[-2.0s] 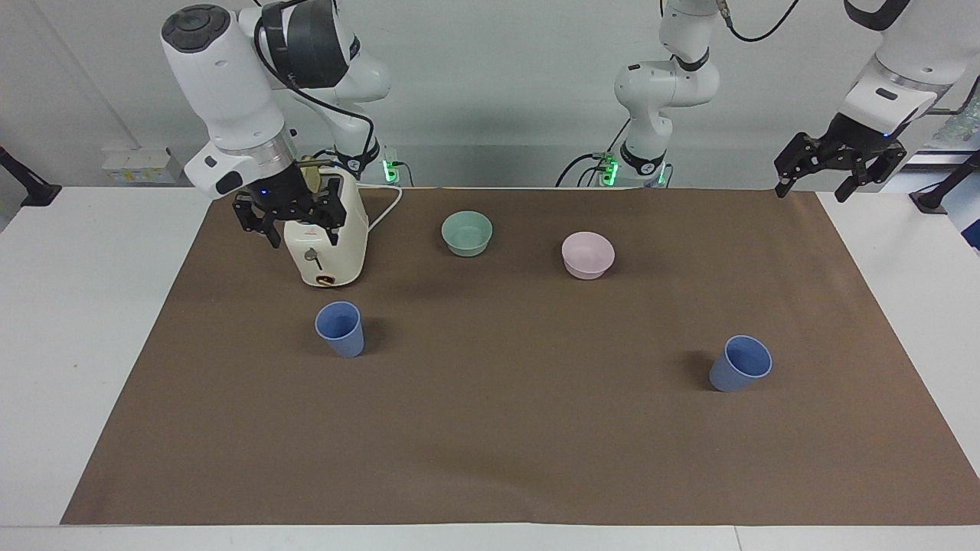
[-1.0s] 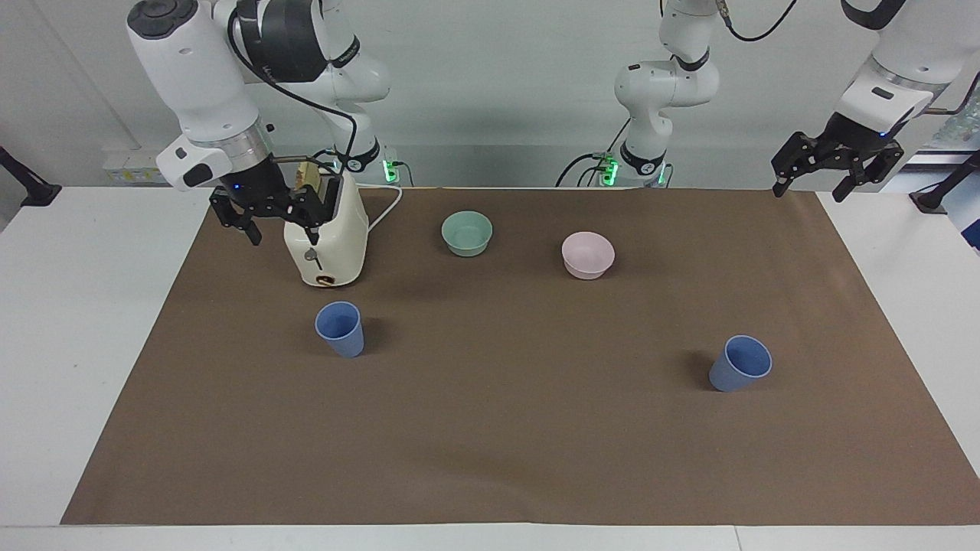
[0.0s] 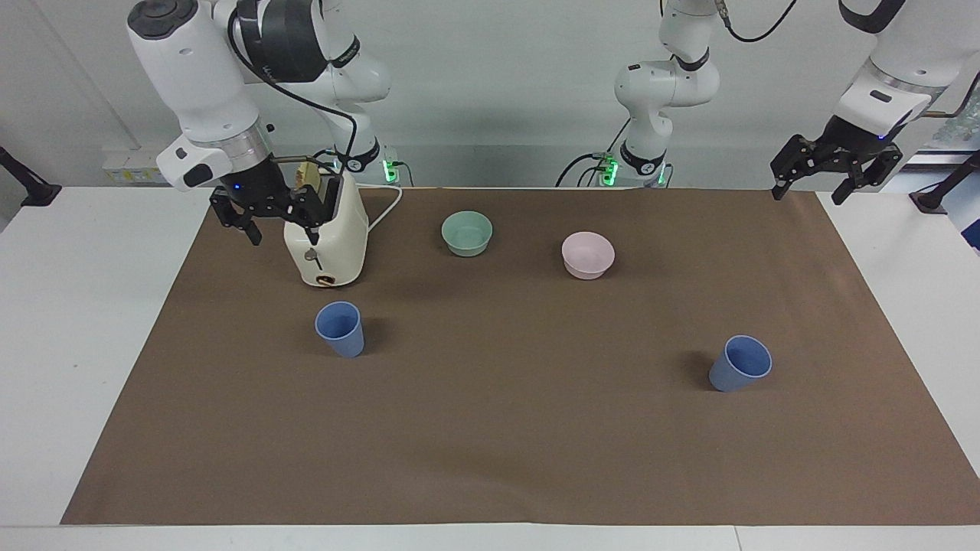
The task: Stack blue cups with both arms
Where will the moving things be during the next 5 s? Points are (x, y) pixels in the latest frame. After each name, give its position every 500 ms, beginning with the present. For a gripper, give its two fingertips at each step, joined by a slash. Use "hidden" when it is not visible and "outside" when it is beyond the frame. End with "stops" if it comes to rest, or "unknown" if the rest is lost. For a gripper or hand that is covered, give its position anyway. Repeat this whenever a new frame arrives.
blue cup: (741, 363) (741, 363) (741, 363) (741, 363) (741, 363) (741, 363) (709, 357) (626, 342) (547, 314) (537, 308) (537, 308)
robot's left gripper: (781, 197)/(836, 201) (781, 200)/(837, 204) (780, 207)/(836, 210) (777, 241)/(832, 244) (765, 321)/(817, 324) (752, 362)/(790, 363) (763, 366)/(766, 366) (658, 349)/(660, 349) (560, 311)/(562, 311) (541, 305)/(567, 309) (611, 266)/(658, 271)

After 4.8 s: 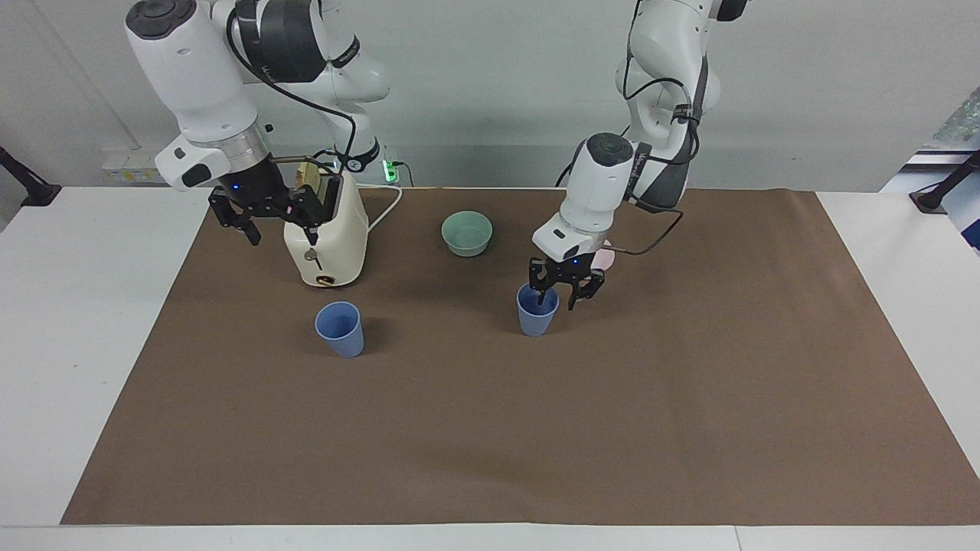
blue cup: (340, 329) (340, 329) (340, 329) (340, 329) (340, 329) (340, 329) (340, 329) (340, 329) (345, 328) (358, 307) (411, 293)
robot's left gripper: (558, 285)/(603, 291) (705, 252)/(755, 256) (799, 199)/(855, 201) (802, 188)/(856, 191) stops
robot's right gripper: (259, 241)/(312, 241) (259, 241)/(312, 241) (259, 241)/(312, 241) (259, 241)/(312, 241) (269, 267)/(321, 267) (290, 313)/(338, 313) (302, 317)/(346, 317) (311, 326)/(342, 325) (333, 330)/(336, 330) (343, 297)/(344, 297) (421, 284)/(423, 285)

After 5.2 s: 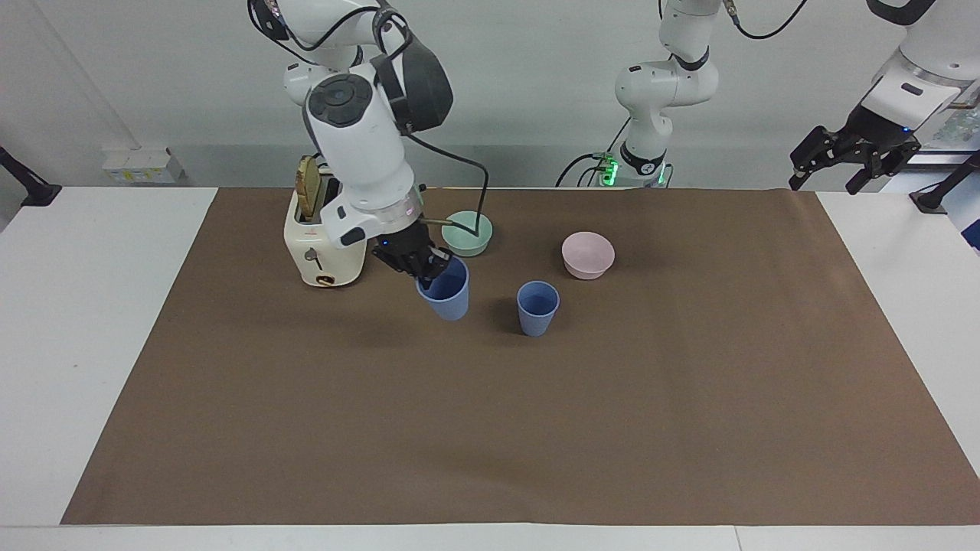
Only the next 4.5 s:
blue cup: (446, 289) (536, 269) (539, 277) (537, 288) (538, 297) stops
robot's left gripper: (797, 186)/(850, 189) (797, 186)/(850, 189) (797, 186)/(850, 189) (797, 186)/(850, 189) (797, 186)/(850, 189) (797, 186)/(850, 189) (797, 186)/(850, 189) (795, 186)/(848, 189) (783, 187)/(838, 192) (774, 188)/(830, 193)
robot's right gripper: (462, 273)/(463, 273) (512, 265)/(514, 265) (518, 279)/(519, 279) (515, 286)/(517, 286) (513, 292)/(526, 292) (484, 289)/(530, 292) (378, 252)/(431, 255) (247, 225)/(305, 225) (230, 228)/(287, 228) (233, 228)/(290, 229)

